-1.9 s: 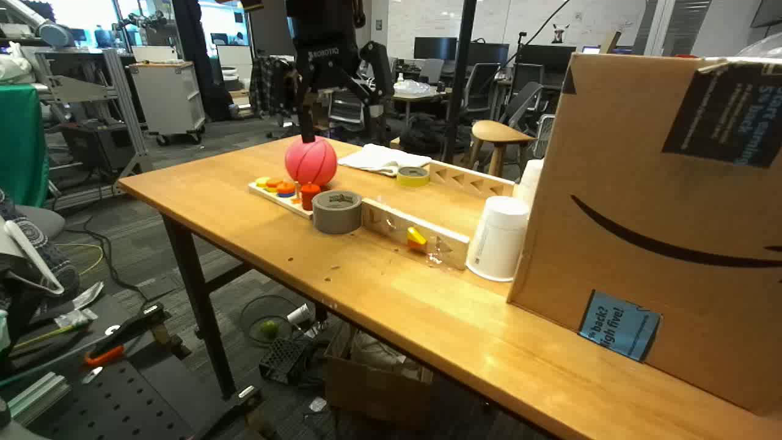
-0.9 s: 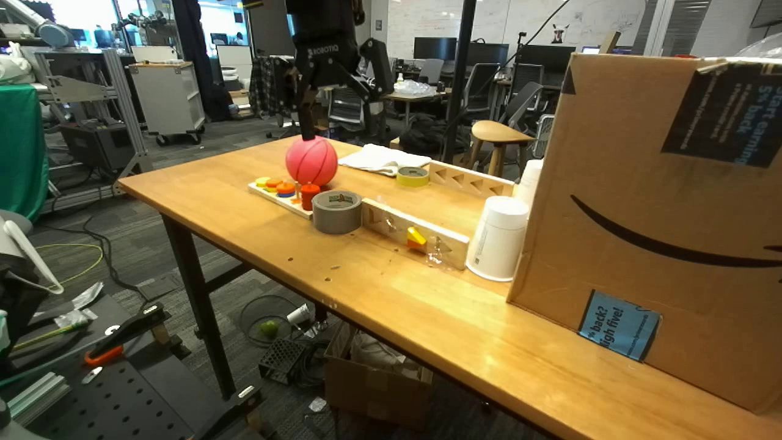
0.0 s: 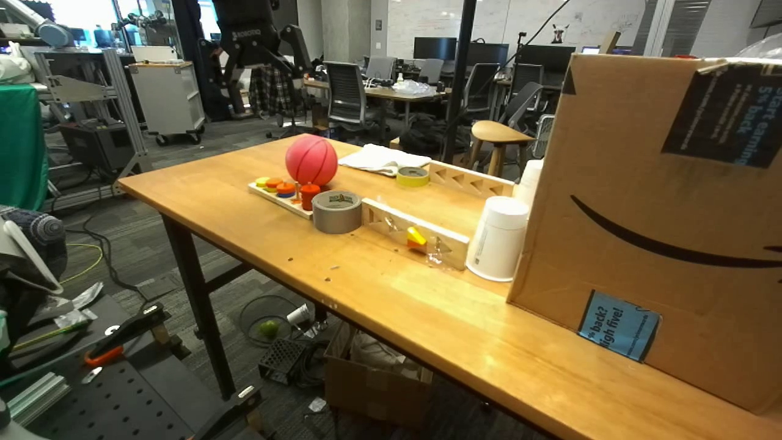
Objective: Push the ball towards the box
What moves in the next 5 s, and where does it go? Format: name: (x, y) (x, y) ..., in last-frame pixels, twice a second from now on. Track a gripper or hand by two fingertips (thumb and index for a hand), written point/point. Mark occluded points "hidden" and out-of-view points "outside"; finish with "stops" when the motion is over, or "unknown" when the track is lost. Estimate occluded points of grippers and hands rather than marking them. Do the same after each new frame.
pink ball: (310, 161) (310, 161) (310, 161) (310, 161) (310, 161) (310, 161) (323, 164) (367, 169) (379, 179) stops
human hand: outside (36, 150)/(62, 150) (73, 170)/(99, 170) (81, 192)/(106, 194) (66, 200)/(92, 201) (50, 215)/(76, 216) (10, 191)/(32, 193) (0, 173)/(10, 179) (2, 185)/(17, 189) outside outside
gripper: (299, 107)/(246, 114) (244, 93)/(194, 100) (227, 102)/(181, 107) (252, 118)/(211, 121) (266, 135)/(228, 137) (285, 139)/(247, 140) (313, 145)/(277, 148) (407, 85)/(369, 102) (358, 116)/(320, 129) (323, 140)/(284, 151) (320, 153)/(280, 163)

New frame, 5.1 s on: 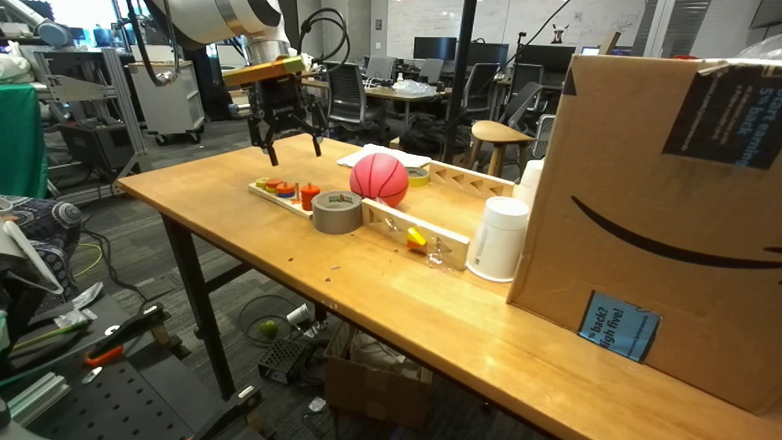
pink ball: (379, 182) (379, 182) (380, 183) (430, 192) (462, 203) (463, 205) stops
gripper: (319, 156)/(279, 165) (327, 163)/(287, 170) (354, 173)/(315, 179) (446, 135)/(403, 150) (461, 109)/(413, 129) (372, 176)/(327, 185) (351, 189)/(306, 198) (373, 181)/(328, 191) (396, 186)/(351, 197) (414, 196)/(369, 206) (418, 194)/(373, 204)

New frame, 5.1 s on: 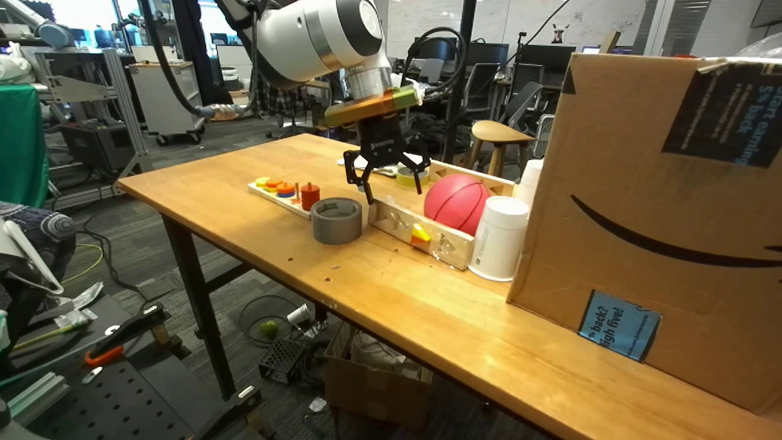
pink ball: (458, 208) (459, 208) (458, 209) (458, 210) (465, 209) (480, 212) (466, 215) (446, 213) (457, 211) (472, 213) (473, 213)
plastic-wrapped wooden board: (419, 232) (411, 237) (401, 242) stops
white paper cup: (499, 238) (499, 238) (499, 238) (499, 238) (498, 239) (493, 244) (487, 251) stops
gripper: (419, 193)/(374, 204) (432, 180)/(386, 191) (445, 181)/(398, 193) (444, 190)/(398, 201) (459, 173)/(414, 185) (533, 164)/(481, 181) (510, 179)/(455, 194) (443, 184)/(389, 199) (415, 184)/(362, 197) (389, 171)/(341, 183) (395, 200)/(348, 208)

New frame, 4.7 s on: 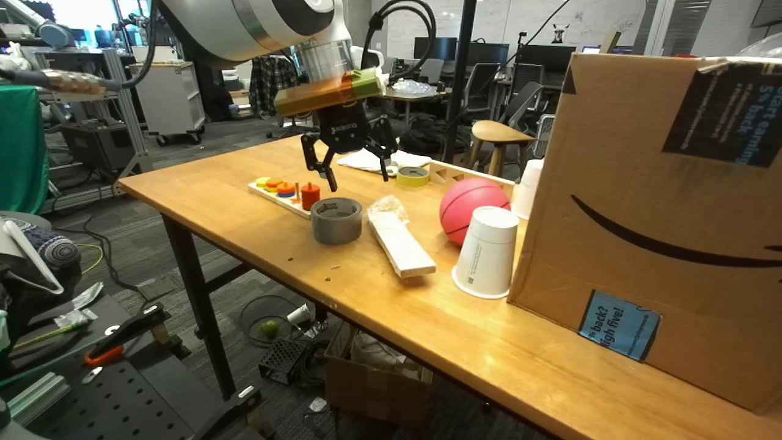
pink ball: (475, 214) (472, 213) (469, 213) (463, 213) (458, 213) (463, 213) (468, 213) (477, 210) (500, 204) (473, 204) (461, 193)
gray duct tape roll: (336, 221) (348, 223) (359, 224) (359, 224) (359, 224) (359, 224) (359, 224) (361, 223) stops
gripper: (385, 179)/(337, 190) (407, 206)/(359, 213) (444, 192)/(396, 200) (490, 141)/(437, 154) (452, 162)/(402, 169) (404, 176)/(356, 177) (395, 192)/(346, 190) (403, 212)/(356, 208) (491, 186)/(439, 188) (462, 159)/(412, 165) (439, 157)/(389, 164)

